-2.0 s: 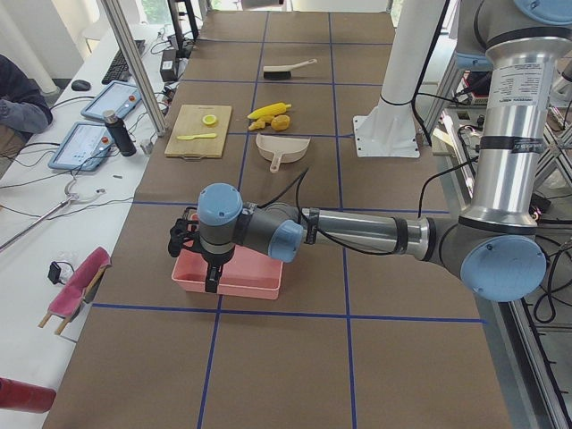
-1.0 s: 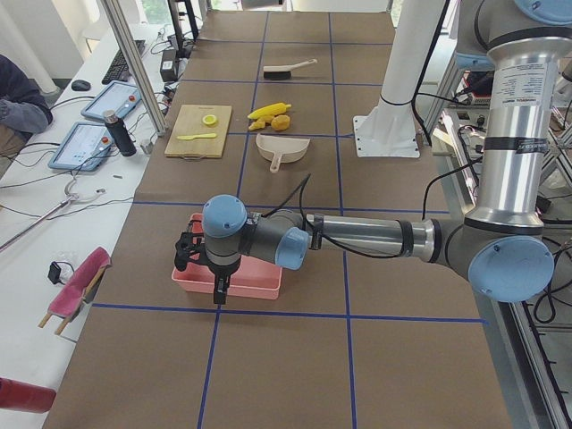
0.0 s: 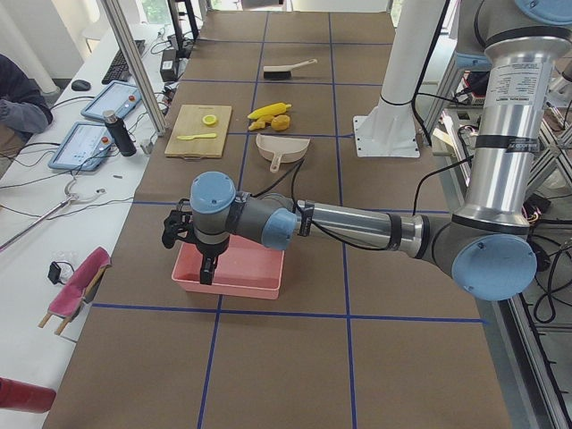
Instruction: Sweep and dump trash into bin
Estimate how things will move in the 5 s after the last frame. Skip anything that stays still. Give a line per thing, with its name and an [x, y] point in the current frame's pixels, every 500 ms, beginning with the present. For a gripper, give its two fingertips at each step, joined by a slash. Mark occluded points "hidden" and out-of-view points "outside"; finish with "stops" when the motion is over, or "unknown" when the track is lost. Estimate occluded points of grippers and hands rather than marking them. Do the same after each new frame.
beige hand brush with black bristles: [285, 70] [285, 70] [285, 70] [285, 70] [285, 70] [285, 70] [285, 70] [285, 70] [285, 69] [278, 64] [271, 58]
robot's left gripper: [208, 276]/[216, 246] [206, 266]/[215, 236] [206, 260]/[216, 231] [210, 245]/[222, 217] [222, 212]/[237, 189] [232, 186]/[250, 166] [246, 171]/[265, 153] [263, 147]/[283, 133] [281, 138]/[302, 126] [272, 144]/[295, 137] [269, 151]/[291, 147]
robot's right gripper: [286, 8]/[286, 2] [286, 6]/outside [285, 28]/[286, 21] [290, 61]/[289, 54] [296, 76]/[295, 68] [300, 76]/[299, 68] [306, 72]/[306, 63] [307, 75]/[306, 66] [307, 75]/[307, 70] [305, 70]/[305, 68] [297, 62]/[297, 59]

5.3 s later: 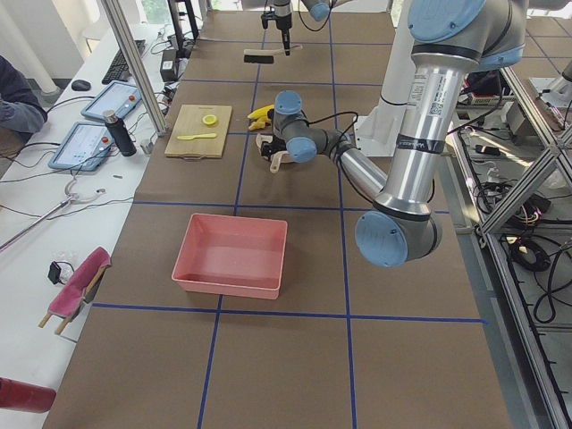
beige hand brush with black bristles: [266, 55] [267, 68] [268, 81] [273, 91] [280, 99] [285, 106] [288, 112] [291, 118] [294, 124] [296, 130] [296, 123]
yellow corn cob: [269, 111] [269, 111] [269, 111] [269, 111] [268, 113] [268, 115] [269, 119] [270, 123] [270, 127] [271, 131] [276, 131]
tan ginger root: [260, 122] [260, 122] [260, 122] [260, 123] [259, 124] [258, 125] [257, 127] [257, 130] [256, 133] stops
robot's right gripper: [290, 58]/[289, 56] [291, 69]/[290, 66] [291, 83]/[291, 80] [297, 94]/[297, 90] [305, 101]/[304, 97] [307, 108]/[306, 104] [308, 114]/[308, 111] [312, 120]/[311, 116] [312, 129]/[312, 126] [312, 133]/[312, 130] [311, 133]/[313, 131]

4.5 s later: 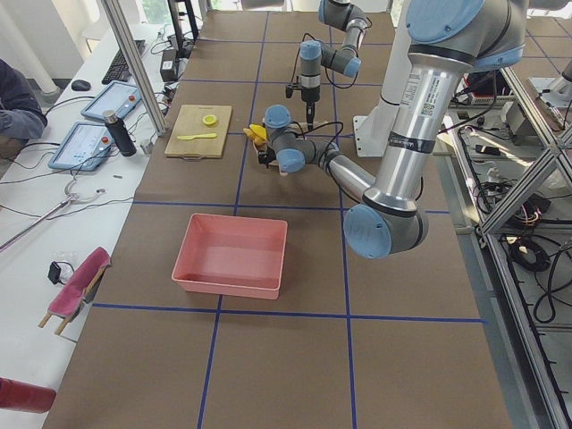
beige hand brush with black bristles: [296, 130] [296, 123] [296, 116] [296, 110] [296, 102] [296, 94] [298, 97] [300, 104] [301, 109] [299, 112] [296, 118]
yellow corn cob: [271, 131] [276, 131] [282, 130] [288, 129] [289, 127] [291, 125] [291, 126] [290, 128] [289, 130] [286, 133] [282, 135]
robot's left gripper: [268, 165]/[287, 165] [276, 166]/[283, 166] stops
robot's right gripper: [312, 133]/[312, 130] [311, 133]/[313, 131] [316, 129]/[318, 127] [318, 113]/[319, 111] [319, 104]/[319, 100] [320, 96]/[319, 93] [324, 99]/[323, 95] [325, 105]/[324, 101] [320, 111]/[320, 108] [318, 116]/[317, 112] [314, 122]/[314, 118]

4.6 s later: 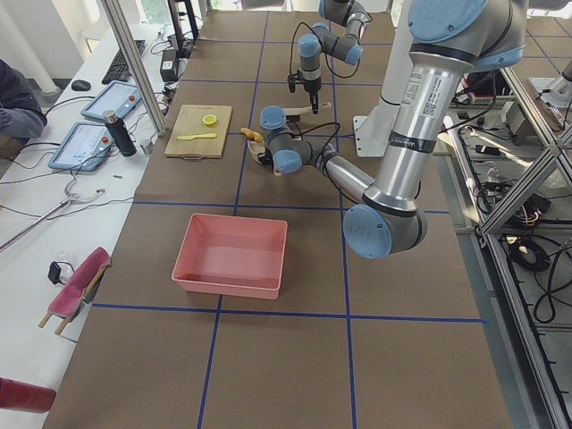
beige hand brush with black bristles: [299, 113] [296, 120] [293, 126] [291, 129] [290, 128] [289, 126] [286, 116] [273, 107] [261, 100] [256, 107] [250, 115]
yellow corn cob: [285, 133] [281, 135] [277, 138] stops
robot's right gripper: [317, 117]/[316, 114] [314, 123]/[314, 119] [311, 129]/[311, 126] [308, 134]/[308, 131] [305, 136]/[306, 134] [307, 129]/[308, 127] [305, 121]/[306, 118] [297, 104]/[297, 100] [283, 100]/[282, 96] [273, 104]/[271, 100] [272, 112]/[270, 108]

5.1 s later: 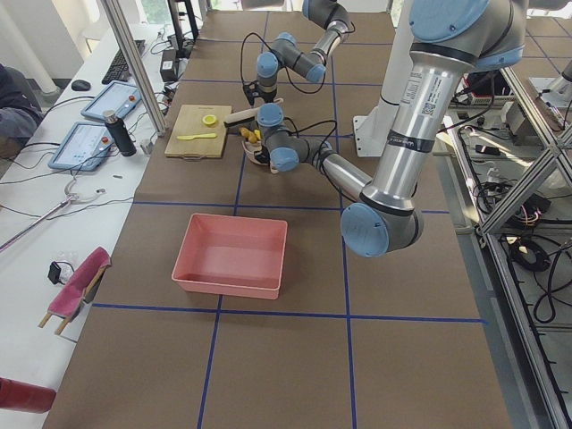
beige dustpan: [269, 150] [269, 150] [269, 149] [267, 148] [264, 146] [251, 141] [239, 136] [224, 148] [206, 180] [212, 203] [224, 222]
beige hand brush with black bristles: [249, 115] [255, 123] [260, 129] [257, 120] [254, 110] [258, 89] [262, 68] [269, 56] [283, 56] [287, 57] [289, 57]
yellow corn cob: [273, 138] [272, 139] [271, 140] [269, 139] [265, 136] [251, 129] [238, 122] [222, 131] [201, 161] [207, 181] [219, 200]
tan ginger root: [249, 136] [250, 141] [251, 145] [250, 143] [246, 140] [234, 134] [221, 127] [205, 138] [184, 171] [189, 194] [201, 214]
orange-brown potato: hidden hidden hidden hidden hidden hidden hidden [228, 144] [213, 175] [220, 197] [232, 216]
robot's left gripper: [273, 164]/[274, 164] [273, 163]/[274, 163] [273, 163]/[274, 163] [272, 160]/[273, 160] [272, 158]/[273, 158] [271, 146]/[271, 146] [258, 143]/[259, 143] [233, 158]/[234, 158] [228, 189]/[229, 188] [248, 215]/[249, 215] [257, 236]/[258, 235]
robot's right gripper: [273, 113]/[271, 109] [282, 122]/[279, 118] [283, 129]/[282, 125] [284, 130]/[282, 126] [280, 110]/[278, 106] [278, 87]/[278, 83] [285, 67]/[285, 63] [294, 60]/[294, 57] [306, 60]/[306, 57] [311, 60]/[311, 58] [312, 62]/[311, 60]

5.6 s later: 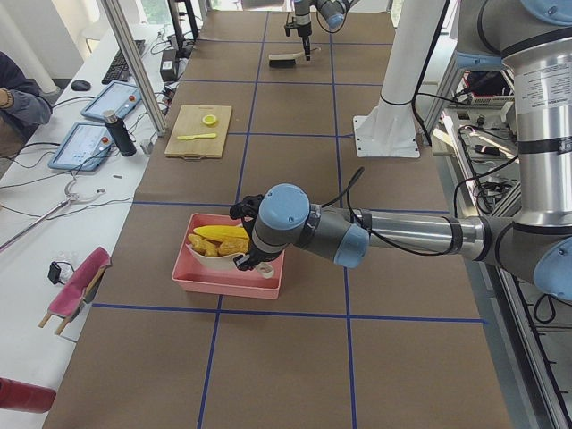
beige dustpan: [225, 255] [220, 264] [215, 270] [210, 249] [212, 203] [240, 174] [265, 153] [271, 152] [278, 150] [283, 149] [283, 149]
yellow corn cob: [223, 233] [237, 236] [250, 238] stops
tan ginger root: [202, 245] [207, 245] [212, 245] hidden [214, 243] stops
orange-brown potato: [233, 248] hidden hidden [219, 263] stops
robot's left gripper: [256, 263]/[256, 262] [249, 273]/[250, 272] [244, 277]/[245, 277] [239, 257]/[240, 257] [239, 202]/[240, 201] [261, 171]/[262, 171] [280, 158]/[281, 158] [285, 155]/[285, 155] [284, 155]/[288, 155] [273, 150]/[295, 151] [234, 164]/[258, 162]
robot's right gripper: [312, 64]/[311, 62] [312, 65]/[311, 60] [306, 58]/[305, 52] [284, 38]/[285, 32] [278, 19]/[279, 11] [280, 12]/[282, 5] [281, 15]/[283, 9] [280, 18]/[282, 12] [284, 15]/[286, 9] [285, 14]/[287, 8] [292, 14]/[293, 8]

